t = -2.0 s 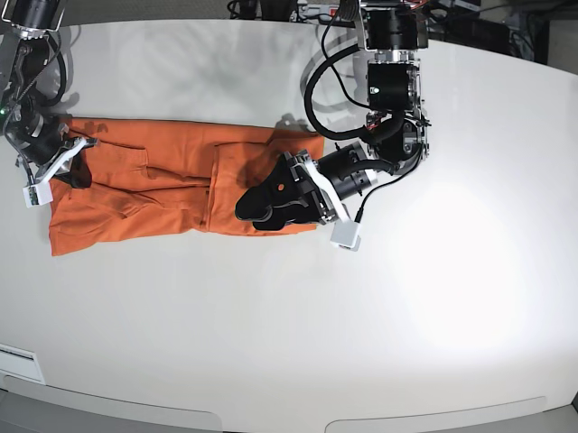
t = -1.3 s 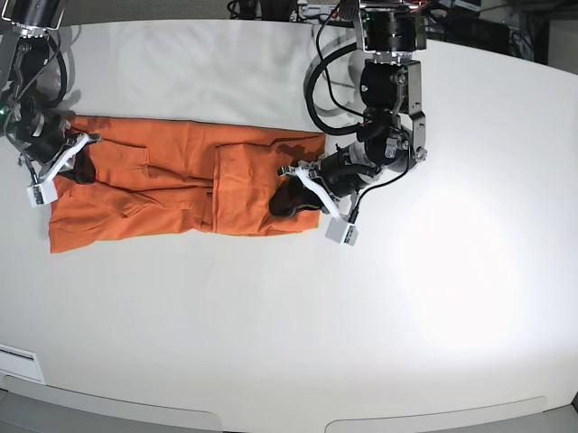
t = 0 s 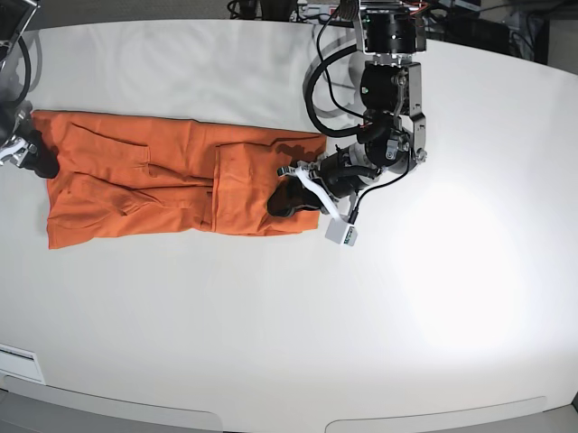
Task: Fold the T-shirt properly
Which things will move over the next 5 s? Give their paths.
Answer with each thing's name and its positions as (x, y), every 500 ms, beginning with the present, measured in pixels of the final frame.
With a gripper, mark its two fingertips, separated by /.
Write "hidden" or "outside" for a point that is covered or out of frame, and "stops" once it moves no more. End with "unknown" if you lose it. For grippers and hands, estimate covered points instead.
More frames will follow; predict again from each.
orange T-shirt: (181, 178) (182, 179) (182, 177) (193, 178) (203, 180) (213, 181) (214, 183) (225, 179) (224, 179) (226, 178) (229, 179)
robot's left gripper: (273, 210)/(272, 210) (271, 209)/(271, 209) (248, 209)/(248, 209) (259, 205)/(259, 205) (295, 208)/(294, 208) (296, 190)/(295, 190) (300, 191)/(300, 191) (300, 189)/(300, 189) (300, 190)/(299, 190) (299, 190)/(299, 190) (298, 185)/(297, 185)
robot's right gripper: (61, 169)/(49, 164) (93, 183)/(80, 180) (86, 180)/(84, 180) (50, 223)/(46, 224) (125, 214)/(121, 217) (232, 189)/(229, 193) (303, 170)/(277, 199) (240, 192)/(208, 219) (217, 194)/(194, 209) (246, 211)/(242, 214) (314, 232)/(304, 244)

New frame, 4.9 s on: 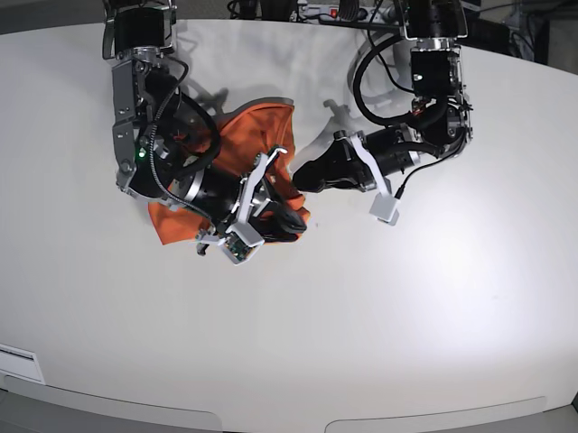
robot's left gripper: (298, 186)/(298, 186) (299, 181)/(298, 181) (283, 164)/(283, 164) (254, 142)/(253, 142) (291, 178)/(290, 178) (299, 239)/(299, 239) (263, 289)/(263, 289) (263, 236)/(263, 235) (290, 107)/(290, 106) outside outside
robot's right gripper: (307, 228)/(299, 237) (331, 249)/(306, 283) (205, 262)/(204, 263) (198, 250)/(197, 251) (171, 209)/(170, 210) (176, 151)/(175, 151) (190, 118)/(189, 119) (123, 178)/(122, 179) (88, 103)/(87, 103) outside outside

